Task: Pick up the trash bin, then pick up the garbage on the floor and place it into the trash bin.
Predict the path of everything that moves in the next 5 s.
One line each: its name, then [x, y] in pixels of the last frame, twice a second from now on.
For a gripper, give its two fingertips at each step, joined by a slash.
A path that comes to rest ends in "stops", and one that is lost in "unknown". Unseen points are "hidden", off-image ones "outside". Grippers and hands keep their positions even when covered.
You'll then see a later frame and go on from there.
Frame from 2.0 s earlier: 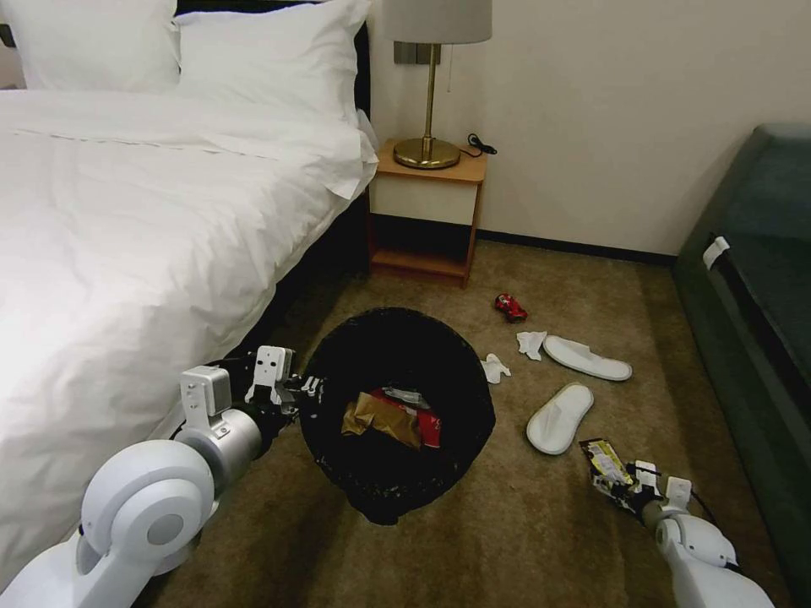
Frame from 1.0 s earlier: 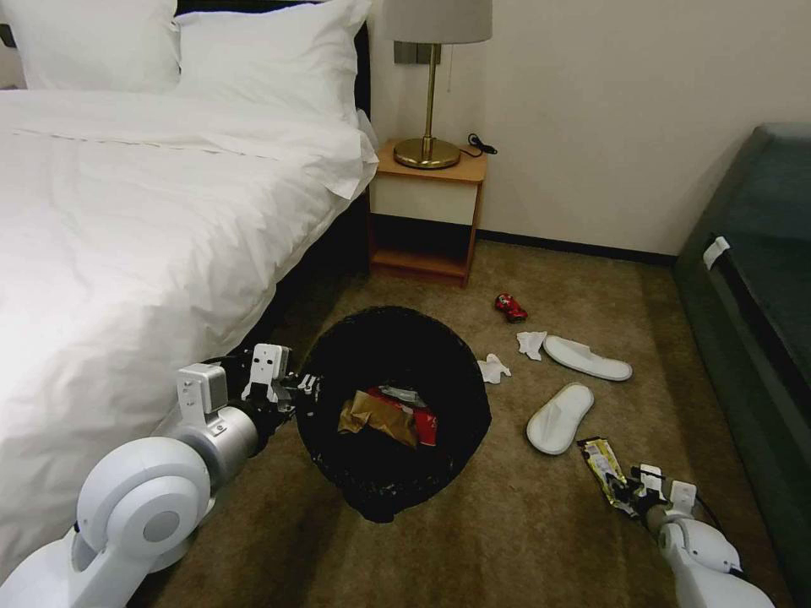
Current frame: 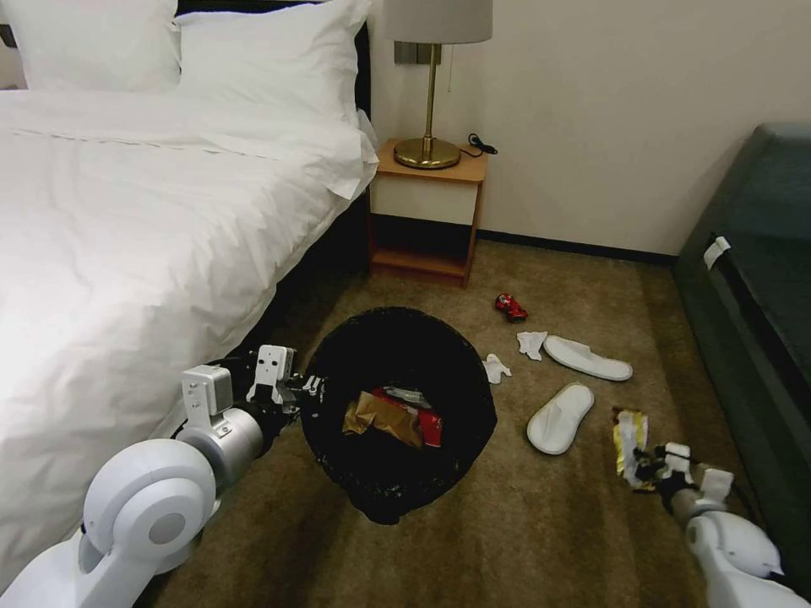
black trash bin: [399, 412] [398, 407] [399, 404] [400, 403] [398, 400] [393, 397] [388, 393] [379, 391] [373, 387] [367, 376] [352, 357]
yellow and silver wrapper: [632, 448] [654, 339] [540, 281] [454, 309] [404, 350] [398, 379] [392, 408] [383, 413] [377, 410] [373, 401] [358, 383]
white slipper: [560, 419] [560, 419] [560, 419] [560, 419] [560, 419] [560, 419] [560, 419] [560, 419] [560, 419] [561, 425] [565, 439]
robot's left gripper: [331, 370]/[332, 370] [333, 369]/[334, 369] [332, 368]/[333, 368] [338, 369]/[339, 369] [340, 367]/[341, 367] [339, 364]/[340, 364] [327, 361]/[329, 361] [313, 360]/[314, 360] [306, 356]/[307, 356] [302, 347]/[303, 347] [281, 329]/[282, 329]
robot's right gripper: [638, 449]/[638, 449] [666, 353]/[666, 353] [564, 279]/[563, 280] [464, 314]/[464, 314] [417, 356]/[412, 360] [425, 342]/[392, 365] [514, 278]/[461, 298] [655, 256]/[589, 261] [709, 341]/[636, 336] [710, 345]/[638, 337] [701, 350]/[630, 344]

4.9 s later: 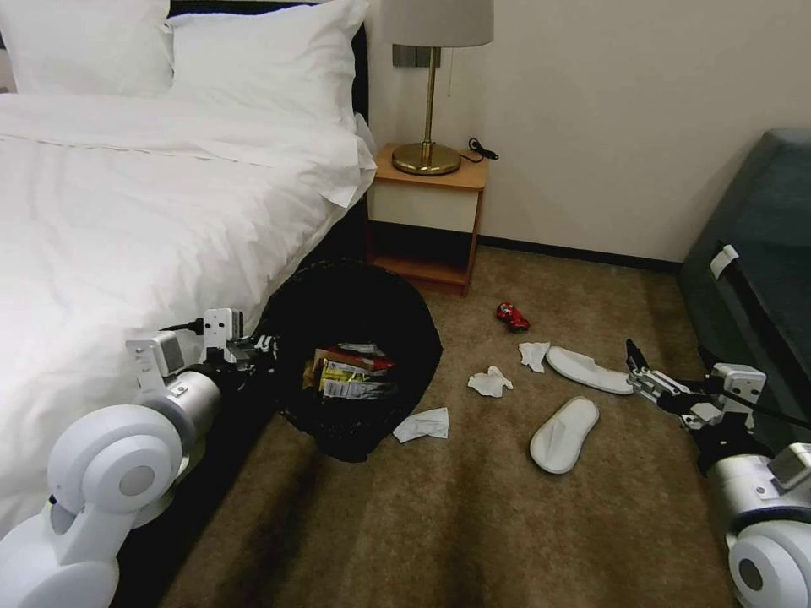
black trash bin: [351, 357] [354, 358] [356, 360] [358, 361] [359, 361] [361, 362] [365, 365] [368, 368] stops
yellow and silver wrapper: [357, 383] [360, 384] [363, 384] [365, 385] [367, 385] [367, 386] [372, 389] stops
white slipper: [564, 436] [568, 450] [575, 467] [581, 483] [585, 493] stops
light blue face mask: [422, 426] [421, 438] [422, 454] [424, 470] [424, 479] stops
crumpled white tissue: [490, 383] [492, 394] [495, 407] [499, 420] [501, 428] stops
robot's left gripper: [283, 330]/[284, 330] [284, 331]/[285, 331] [287, 332]/[289, 332] [289, 332]/[290, 332] [289, 333]/[290, 333] [290, 333]/[291, 333] [294, 336]/[295, 336] stops
robot's right gripper: [702, 349]/[631, 343] [694, 355]/[624, 349] [688, 357]/[619, 351] [682, 360]/[614, 355] [669, 372]/[603, 366] [611, 430]/[560, 420] [611, 474]/[563, 459] [617, 494]/[571, 474] [609, 501]/[565, 481] [592, 497]/[565, 485] [582, 489]/[581, 488]

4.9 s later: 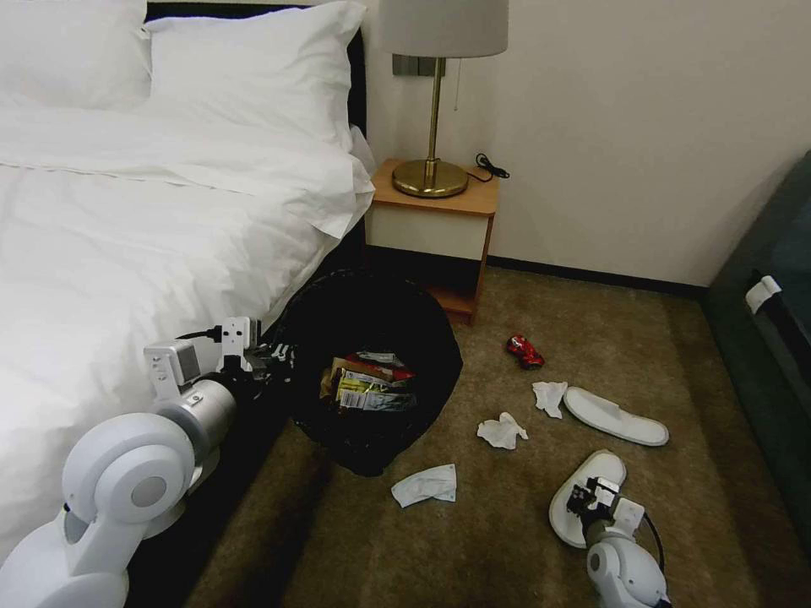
black trash bin: [371, 369] [374, 369] [383, 377] [395, 394] [408, 410] [411, 404] [407, 384] [400, 371] [388, 356] [369, 335] [361, 320]
yellow and silver wrapper: [376, 391] [379, 391] [387, 400] [397, 416] [408, 432] [409, 424] [405, 404] [402, 399] hidden hidden hidden
white slipper: [587, 499] [589, 495] [612, 433] [574, 351] [535, 270] [467, 265] [394, 306] [382, 328] [373, 351] [354, 332] [345, 318]
robot's left gripper: [300, 338]/[301, 338] [303, 337]/[304, 337] [312, 345]/[313, 345] [325, 361]/[326, 361] [347, 376]/[348, 376] [349, 362]/[350, 363] [346, 348]/[347, 348] [341, 337]/[342, 337] [323, 323]/[324, 323] [305, 308]/[306, 308] [294, 296]/[295, 296]
robot's right gripper: [582, 491]/[575, 487] [591, 485]/[591, 485] [624, 423]/[624, 423] [645, 311]/[645, 310] [580, 229]/[580, 229] [474, 243]/[474, 243] [411, 304]/[411, 304] [412, 313]/[388, 328] [465, 230]/[415, 252] [593, 214]/[540, 214] [576, 336]/[531, 332]

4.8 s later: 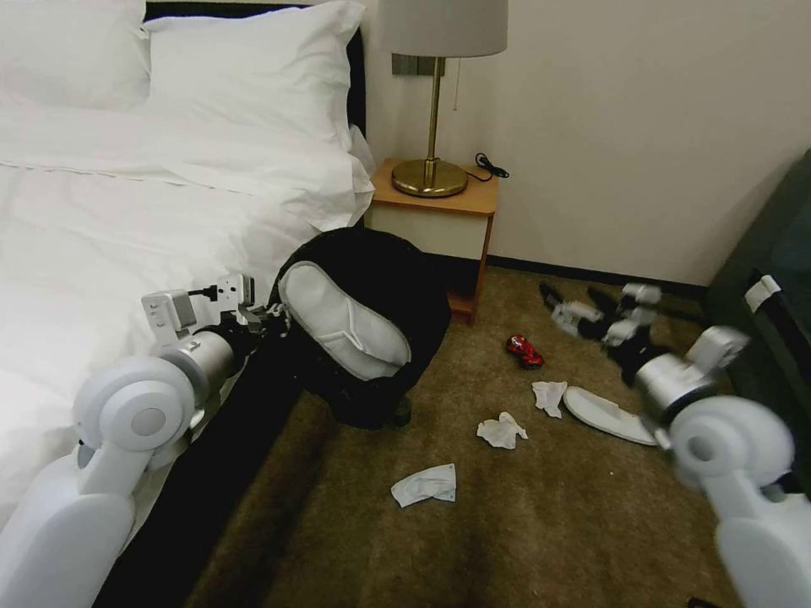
black trash bin: [360, 324] [362, 314] [365, 309] [367, 309] [370, 313] [374, 315] [375, 316] [377, 319] [380, 320] stops
white slipper: [345, 322] [346, 312] [348, 307] [349, 307] [353, 310] [355, 312] [356, 313] [357, 315] [360, 316] stops
robot's left gripper: [295, 301]/[296, 301] [296, 290]/[297, 290] [299, 285]/[300, 285] [298, 282]/[299, 282] [302, 285]/[304, 285] [304, 288]/[306, 288] [305, 288]/[306, 288] [306, 290]/[307, 290] [310, 292]/[311, 292] stops
robot's right gripper: [589, 294]/[542, 290] [547, 371]/[506, 369] [490, 409]/[452, 411] [462, 426]/[426, 432] [473, 418]/[436, 425] [477, 418]/[440, 425] [454, 439]/[418, 452] [451, 456]/[416, 472] [455, 472]/[421, 488] [453, 478]/[422, 492] [446, 482]/[431, 488]

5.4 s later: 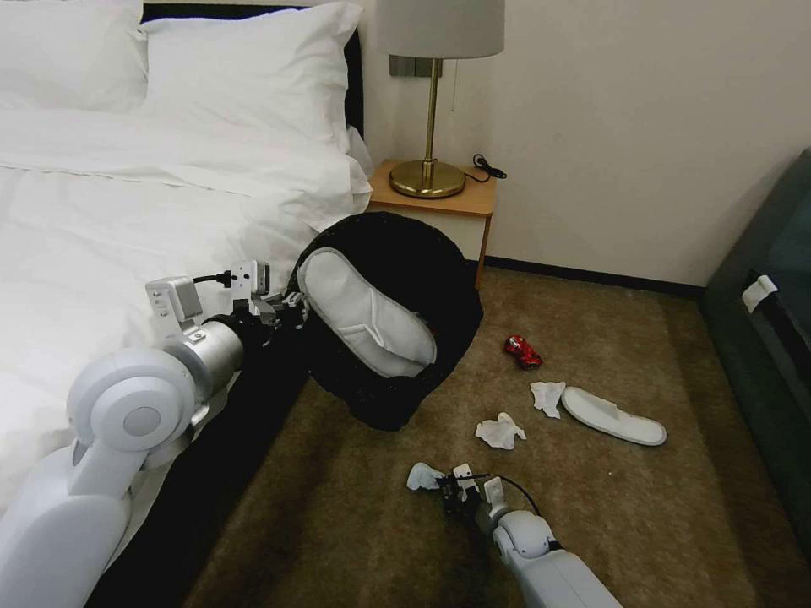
black trash bin: [387, 317] [392, 324] [386, 332] [392, 350] [404, 367] [413, 368] [415, 364] [412, 357] [399, 342] [391, 332] [390, 326]
white slipper: [366, 314] [371, 320] [367, 329] [374, 346] [387, 361] [400, 361] [403, 356] [395, 350] [380, 336] [371, 327] [368, 322]
light blue face mask: [427, 478] [459, 434] [514, 377] [540, 301] [505, 269] [423, 323] [395, 358] [385, 358] [373, 345] [363, 336] [361, 331]
robot's left gripper: [316, 289]/[317, 289] [322, 296]/[323, 296] [321, 306]/[322, 306] [322, 323]/[323, 323] [345, 335]/[346, 335] [357, 333]/[358, 333] [356, 328]/[357, 328] [348, 324]/[349, 324] [329, 312]/[330, 312] [321, 302]/[322, 302] [319, 298]/[320, 298]
robot's right gripper: [439, 485]/[439, 485] [473, 439]/[473, 439] [525, 393]/[525, 393] [569, 293]/[569, 293] [517, 254]/[516, 254] [443, 321]/[440, 324] [443, 311]/[414, 334] [480, 253]/[429, 289] [579, 214]/[520, 224] [652, 261]/[593, 256] [638, 348]/[586, 340]

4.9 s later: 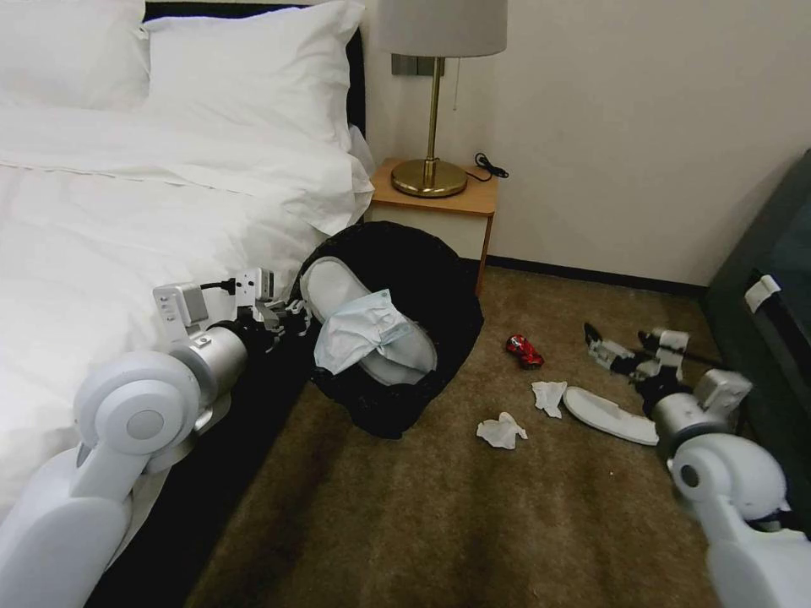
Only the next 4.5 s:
robot's right gripper: [640, 335]/[587, 327] [630, 389]/[581, 380] [597, 421]/[553, 414] [565, 423]/[525, 418] [541, 427]/[504, 425] [530, 428]/[493, 427] [515, 433]/[479, 431] [510, 428]/[476, 427] [505, 437]/[488, 435] [504, 443]/[504, 443]

